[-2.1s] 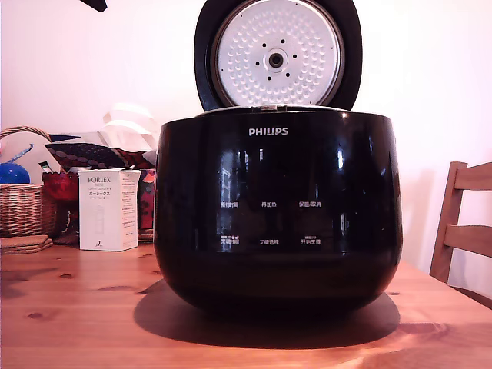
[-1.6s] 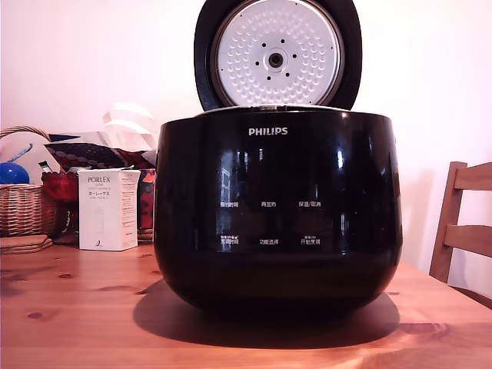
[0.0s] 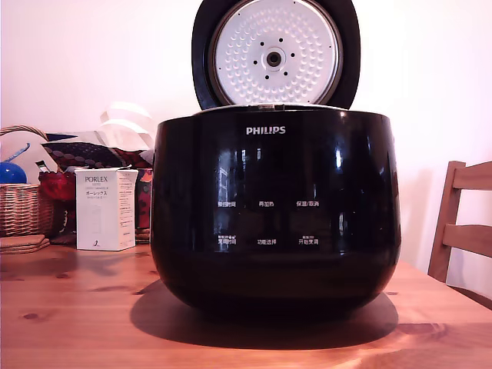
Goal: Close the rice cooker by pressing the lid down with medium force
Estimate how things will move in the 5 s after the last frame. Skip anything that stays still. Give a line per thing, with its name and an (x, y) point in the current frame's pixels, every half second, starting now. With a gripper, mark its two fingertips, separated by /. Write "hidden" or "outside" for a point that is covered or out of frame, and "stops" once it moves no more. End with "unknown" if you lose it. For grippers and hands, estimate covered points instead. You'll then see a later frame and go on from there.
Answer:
black robot gripper: outside (248, 12)/(251, 6) (255, 21)/(258, 15) (261, 26)/(265, 19) (258, 15)/(261, 9) outside outside outside outside (241, 17)/(244, 9) (251, 20)/(254, 13)

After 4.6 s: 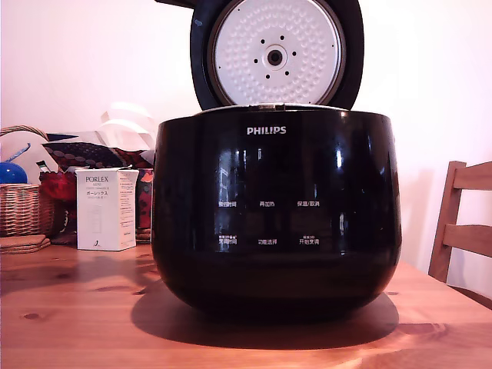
black rice cooker lid: (277, 51) (275, 53) (274, 55) (275, 56) (275, 57) (275, 59) (276, 64) (276, 73) (276, 80) (277, 87) (277, 87)
black robot gripper: (241, 17)/(244, 9) (255, 21)/(258, 15) outside outside outside (258, 37)/(261, 32) (252, 48)/(256, 43) (248, 62)/(251, 57) (245, 69)/(249, 64) (243, 77)/(247, 72) (242, 75)/(246, 70)

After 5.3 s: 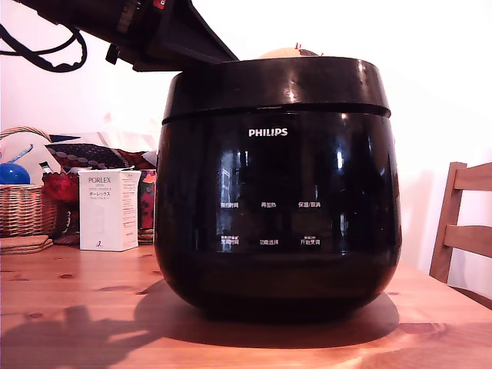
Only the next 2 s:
black robot gripper: (241, 75)/(246, 69) (245, 76)/(249, 71) (253, 80)/(257, 72) (245, 67)/(248, 56) outside

